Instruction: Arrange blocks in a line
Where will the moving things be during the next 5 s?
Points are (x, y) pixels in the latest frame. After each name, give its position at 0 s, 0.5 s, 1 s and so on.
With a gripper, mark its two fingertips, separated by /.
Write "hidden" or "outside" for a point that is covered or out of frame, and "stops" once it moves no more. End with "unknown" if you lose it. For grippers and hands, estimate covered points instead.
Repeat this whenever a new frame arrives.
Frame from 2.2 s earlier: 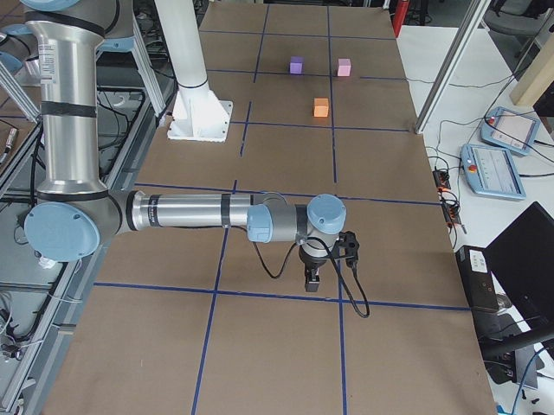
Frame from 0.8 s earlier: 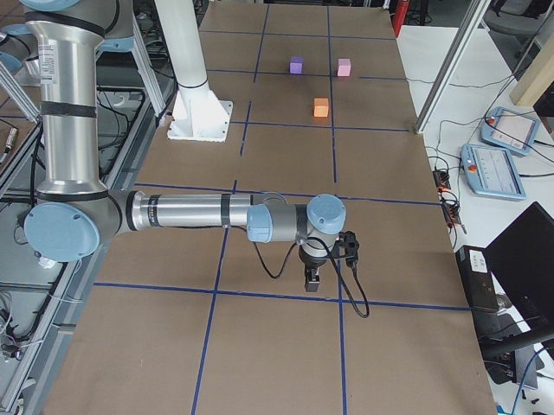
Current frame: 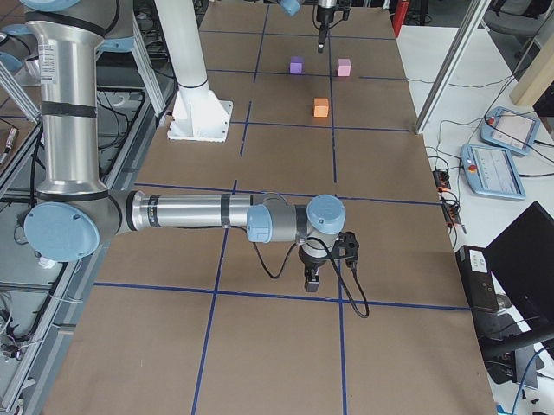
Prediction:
orange block: (321, 107) (321, 107) (321, 107) (321, 107) (321, 107) (321, 107) (321, 107) (324, 105) (319, 89) (314, 73) (320, 65)
robot's left gripper: (317, 49)/(316, 56) (310, 76)/(310, 85) (310, 89)/(310, 101) (315, 93)/(316, 105) (318, 96)/(319, 108) (317, 99)/(318, 111) (316, 104)/(317, 115) (319, 104)/(319, 111) (312, 82)/(312, 88) (307, 72)/(308, 78) (317, 65)/(317, 71)

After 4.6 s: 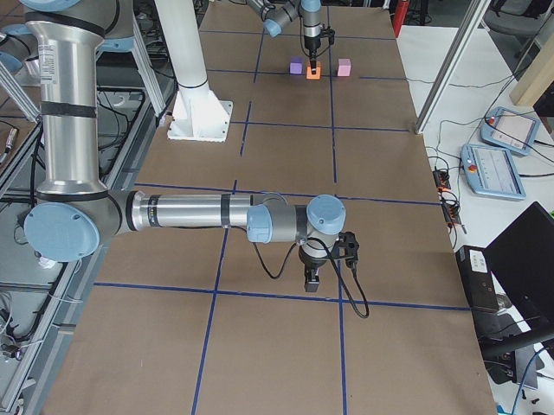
robot's left gripper: (309, 71)/(309, 76) (318, 64)/(317, 70) (318, 61)/(317, 67) (317, 60)/(317, 66) (316, 61)/(315, 67) (314, 63)/(313, 69) (313, 63)/(312, 70) (316, 58)/(314, 68) (327, 43)/(324, 52) (329, 21)/(326, 29) (325, 2)/(322, 9)

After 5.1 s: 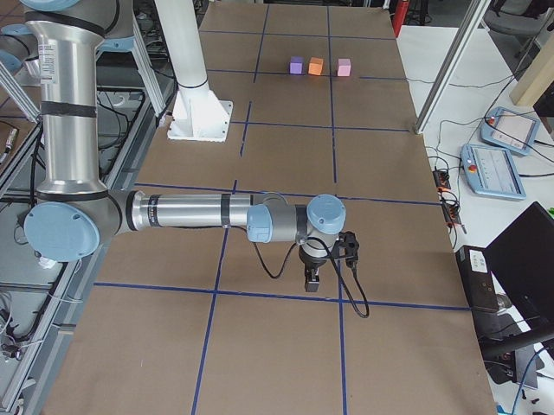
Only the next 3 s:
robot's left gripper: outside/(321, 6) outside/(311, 2) outside/(302, 2) stops

